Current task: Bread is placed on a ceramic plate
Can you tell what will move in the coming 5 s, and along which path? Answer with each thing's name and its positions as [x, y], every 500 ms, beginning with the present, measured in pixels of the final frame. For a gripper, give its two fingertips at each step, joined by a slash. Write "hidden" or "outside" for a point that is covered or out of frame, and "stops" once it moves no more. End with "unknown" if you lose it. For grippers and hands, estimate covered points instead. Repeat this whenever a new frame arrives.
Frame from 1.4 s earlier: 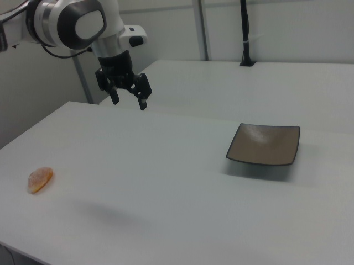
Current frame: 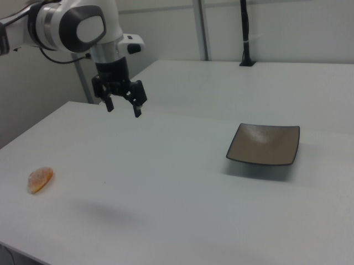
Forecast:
oval bread roll: [40, 180] [40, 180] [40, 180] [40, 180] [40, 180] [40, 180] [40, 180] [40, 180] [49, 168] [67, 144] [85, 120]
gripper: [139, 116]/[114, 111] [112, 111]/[87, 108] [73, 105]/[49, 102] [39, 114]/[15, 113] [37, 136]/[15, 135] [45, 157]/[23, 156] [46, 170]/[25, 169] [50, 182]/[30, 182] [43, 184]/[36, 184] [53, 159]/[49, 159] [83, 128]/[79, 127]

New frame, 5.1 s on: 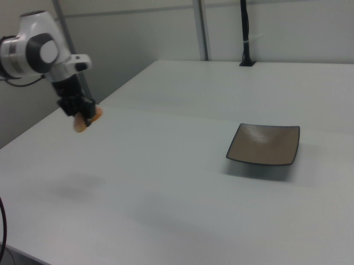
oval bread roll: [87, 118] [134, 125] [178, 132] [207, 133] [236, 134] [253, 137] [259, 142] [262, 146] stops
gripper: [89, 126]/[85, 126] [142, 130]/[137, 130] [187, 142]/[181, 142] [234, 131]/[228, 132] [248, 137]/[242, 138] [257, 140]/[250, 141] [275, 148]/[256, 150] [276, 133]/[251, 134] [262, 96]/[236, 97] [181, 97]/[159, 89] [127, 105]/[105, 96]

